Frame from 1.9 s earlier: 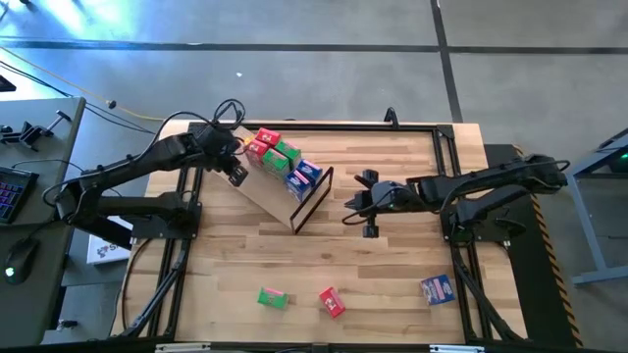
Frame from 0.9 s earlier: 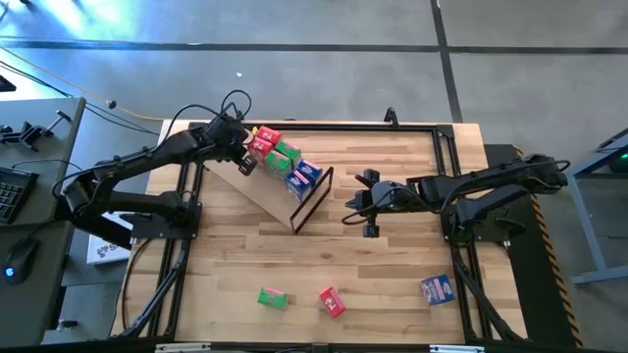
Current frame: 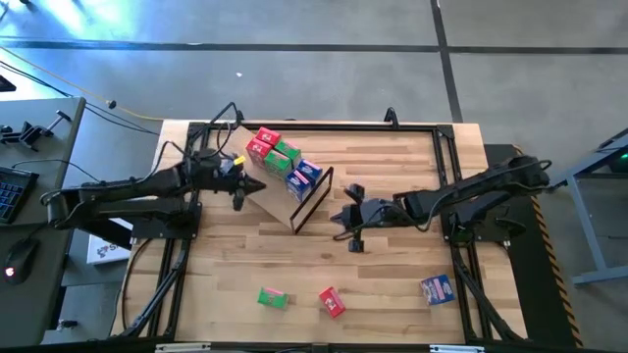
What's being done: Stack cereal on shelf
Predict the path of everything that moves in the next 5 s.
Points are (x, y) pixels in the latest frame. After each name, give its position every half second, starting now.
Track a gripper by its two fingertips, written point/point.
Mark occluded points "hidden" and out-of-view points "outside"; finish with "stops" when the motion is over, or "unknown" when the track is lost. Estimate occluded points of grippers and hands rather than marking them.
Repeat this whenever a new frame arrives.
red cereal box: (333, 302) (333, 302) (333, 302) (333, 302) (331, 301) (322, 295) (304, 281) (289, 267) (278, 256) stops
robot's left gripper: (265, 186)/(265, 186) (271, 213)/(271, 213) (272, 221)/(272, 221) (272, 225)/(272, 225) (272, 226)/(272, 226) (268, 226)/(268, 226) (254, 217)/(254, 217) (253, 217)/(253, 217) (254, 223)/(254, 225) (259, 233)/(258, 235) (273, 237)/(269, 253)
robot's right gripper: (331, 219)/(331, 219) (333, 244)/(333, 244) (340, 300)/(345, 285) (328, 315)/(343, 296) (333, 314)/(349, 300) (332, 311)/(338, 303) (299, 279)/(303, 269) (282, 260)/(284, 250) (282, 266)/(284, 251) (305, 265)/(305, 255) (318, 258)/(318, 257)

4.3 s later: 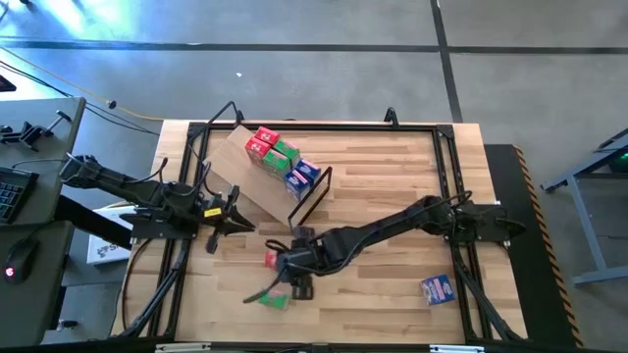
red cereal box: (279, 259) (279, 256) (280, 256) (280, 256) (274, 248) (251, 210) (243, 176) (249, 170) stops
robot's left gripper: (255, 229)/(255, 230) (268, 239)/(264, 249) (281, 239)/(275, 259) (283, 243)/(277, 263) (280, 245)/(276, 256) (250, 202)/(247, 210) (244, 167)/(240, 175) (250, 166)/(245, 177) (248, 165)/(242, 179) (241, 153)/(238, 168) (258, 207)/(258, 209)
robot's right gripper: (289, 274)/(290, 257) (313, 258)/(313, 256) (326, 251)/(326, 251) (329, 251)/(329, 251) (329, 251)/(329, 251) (329, 252)/(329, 252) (329, 251)/(329, 251) (327, 248)/(327, 248) (325, 247)/(325, 247) (324, 247)/(324, 247) (333, 237)/(333, 237)

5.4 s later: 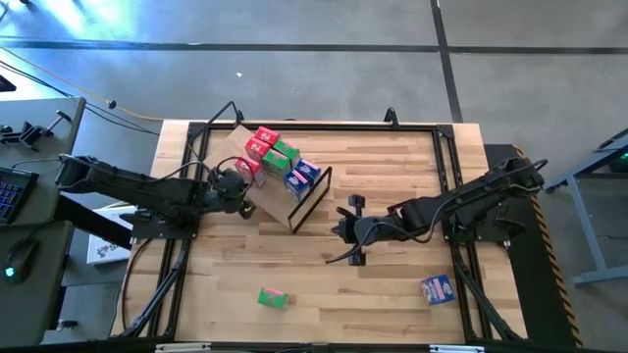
robot's left gripper: (250, 186)/(250, 186) (249, 174)/(249, 174) (253, 183)/(253, 183) (251, 173)/(251, 173) (251, 174)/(251, 174) (262, 225)/(262, 225) (261, 274)/(259, 285) (275, 285)/(270, 308) (275, 282)/(270, 303) (267, 276)/(264, 288) (259, 226)/(255, 236)
robot's right gripper: (332, 231)/(332, 231) (332, 231)/(332, 231) (332, 231)/(332, 231) (332, 231)/(332, 231) (332, 231)/(332, 231) (327, 240)/(327, 240) (333, 248)/(333, 248) (333, 250)/(333, 250) (335, 255)/(335, 255) stops

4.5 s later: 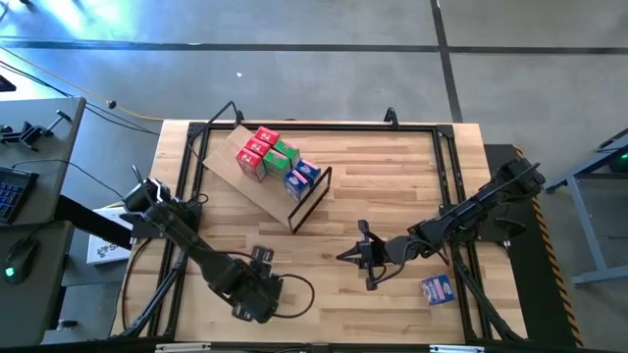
green cereal box: hidden hidden (263, 204) (265, 192) (268, 180) stops
robot's left gripper: (267, 276)/(264, 288) (259, 226)/(255, 236) (260, 188)/(257, 197) (263, 175)/(259, 184) (263, 168)/(258, 182) (265, 163)/(259, 177) (265, 188)/(266, 196) (263, 186)/(264, 187) (265, 180)/(265, 180) (271, 197)/(271, 197) (281, 216)/(281, 216)
robot's right gripper: (337, 258)/(337, 258) (337, 259)/(337, 259) (334, 252)/(334, 252) (330, 246)/(330, 246) (331, 247)/(331, 247) (331, 247)/(331, 247) (332, 247)/(332, 247) (331, 246)/(331, 246) (331, 246)/(331, 246) (332, 250)/(332, 250) (381, 268)/(383, 264)

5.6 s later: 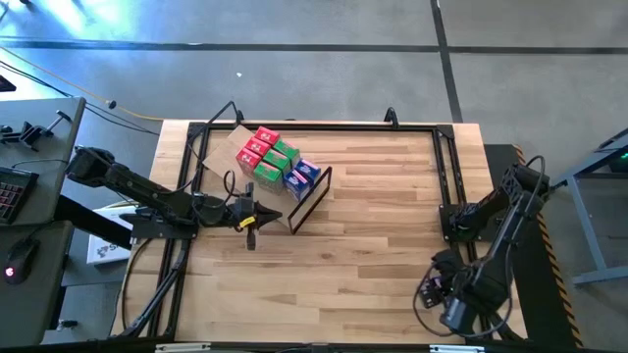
blue cereal box: (438, 289) (438, 289) (434, 288) (419, 284) (346, 253) hidden (280, 254) stops
robot's left gripper: (282, 216)/(282, 216) (282, 215)/(282, 215) (282, 215)/(282, 215) (275, 207)/(275, 207) (271, 208)/(271, 208) (271, 210)/(271, 210) (271, 218)/(271, 218) (270, 228)/(270, 229) (270, 248)/(267, 258) (282, 248)/(277, 269) (279, 242)/(276, 261)
robot's right gripper: (432, 286)/(450, 279) (439, 297)/(457, 291) (432, 298)/(445, 294) (420, 290)/(430, 285) (344, 263)/(348, 253) (298, 265)/(299, 253) (285, 264)/(285, 249) (299, 262)/(299, 251) (311, 267)/(311, 266) (322, 265)/(322, 265) (323, 266)/(323, 266)

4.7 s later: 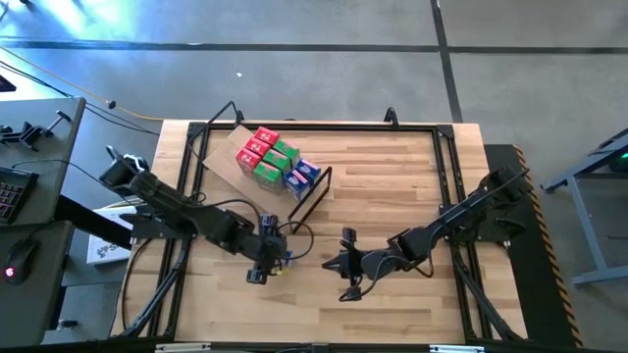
blue cereal box: (279, 257) (277, 256) (270, 246) (266, 223) (277, 204) (282, 198) (282, 197) (283, 196) (285, 195) stops
robot's left gripper: (283, 243)/(279, 265) (279, 244)/(276, 260) (268, 240)/(263, 252) (266, 211)/(260, 222) (275, 196)/(269, 207) (281, 191)/(274, 205) (278, 195)/(272, 209) (266, 206)/(267, 208) (273, 199)/(274, 199) (276, 208)/(276, 208) (282, 201)/(282, 202)

